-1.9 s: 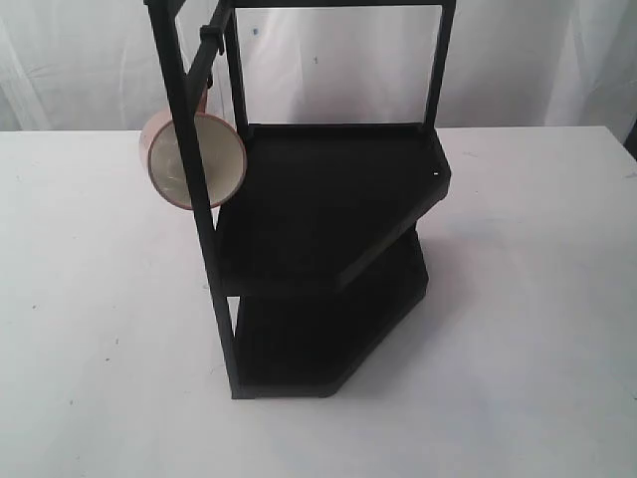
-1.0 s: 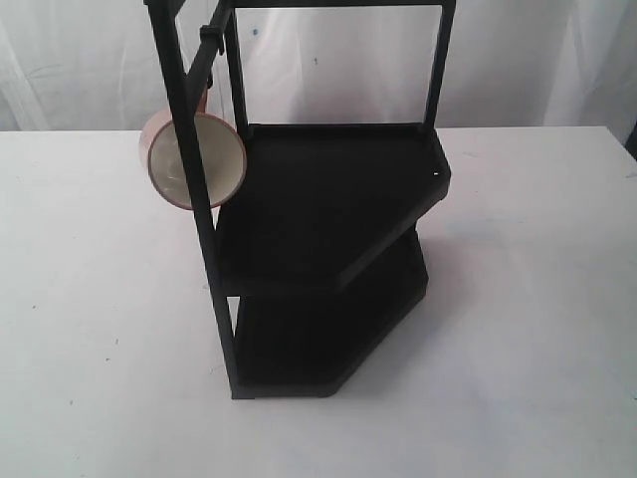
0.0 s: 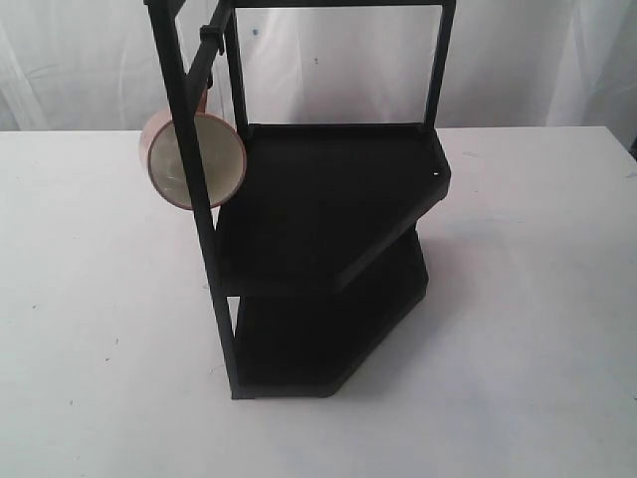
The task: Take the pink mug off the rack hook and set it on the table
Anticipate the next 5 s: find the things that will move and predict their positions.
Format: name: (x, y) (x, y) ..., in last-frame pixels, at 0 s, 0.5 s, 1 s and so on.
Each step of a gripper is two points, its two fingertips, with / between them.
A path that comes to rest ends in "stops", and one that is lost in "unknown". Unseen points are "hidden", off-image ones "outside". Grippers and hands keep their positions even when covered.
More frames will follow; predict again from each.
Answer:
robot's left gripper: outside outside outside/(22, 290) (47, 240)/(117, 251) (67, 147)/(134, 147) (108, 143)/(172, 140) (132, 149)/(196, 153) (133, 146)/(199, 160) (131, 154)/(197, 174) (137, 153)/(203, 170) (135, 139)/(201, 156)

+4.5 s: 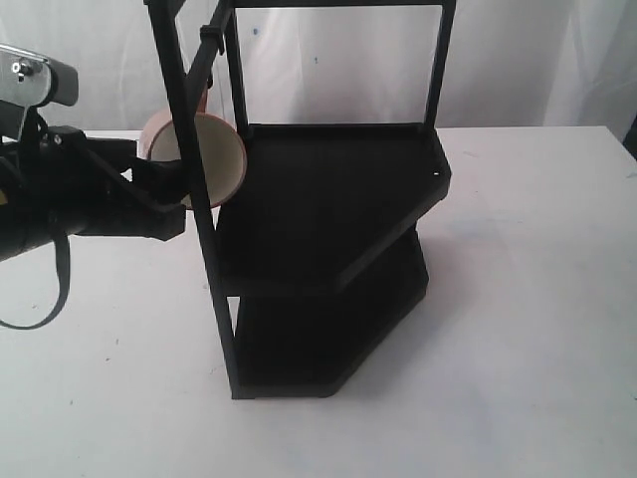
pink mug: (193, 156) (194, 150) (195, 144) (189, 138) (171, 131) (153, 124) (134, 146) (150, 108) (139, 94) (115, 119) (91, 152)
black tiered rack: (313, 225) (315, 225) (318, 224) (320, 224) (320, 224) (320, 224) (320, 224) (320, 224) (335, 230) stops
robot's left gripper: (137, 153)/(203, 170) (135, 139)/(201, 156) (150, 127)/(166, 131) (150, 124)/(163, 127) (125, 106)/(138, 109) (107, 104)/(121, 107) (79, 119)/(93, 122) (70, 69)/(85, 74) (90, 62)/(104, 68) outside (3, 160)/(17, 167)

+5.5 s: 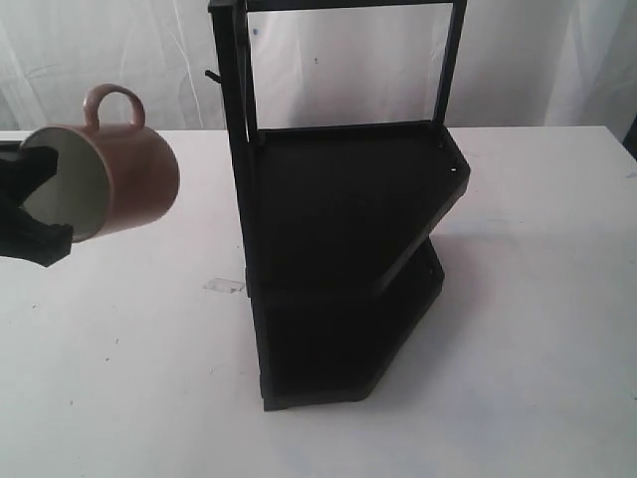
pink mug: (102, 175) (137, 211) (67, 324) (75, 348) (82, 372) (93, 382) (102, 383) stops
robot's left gripper: (38, 146)/(52, 151) (76, 173)/(89, 183) (1, 294)/(13, 301) outside (33, 345)/(43, 352) (61, 343)/(70, 349) (66, 356)/(75, 362) (66, 323)/(106, 345) (60, 294)/(103, 313) (17, 255)/(21, 256) outside

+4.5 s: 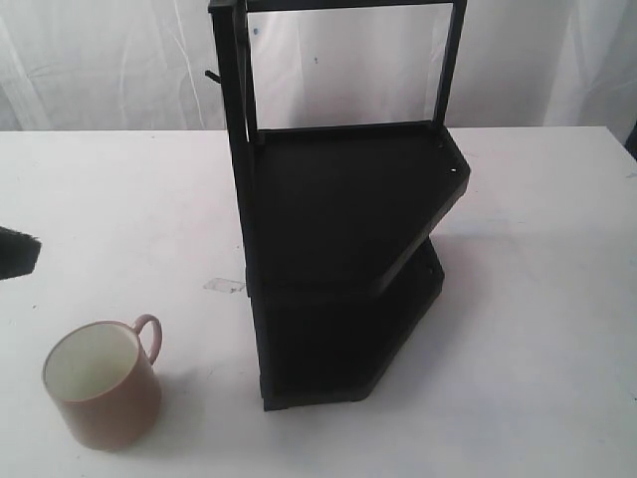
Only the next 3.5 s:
robot's left gripper: (17, 255)/(21, 256) outside outside outside outside stops

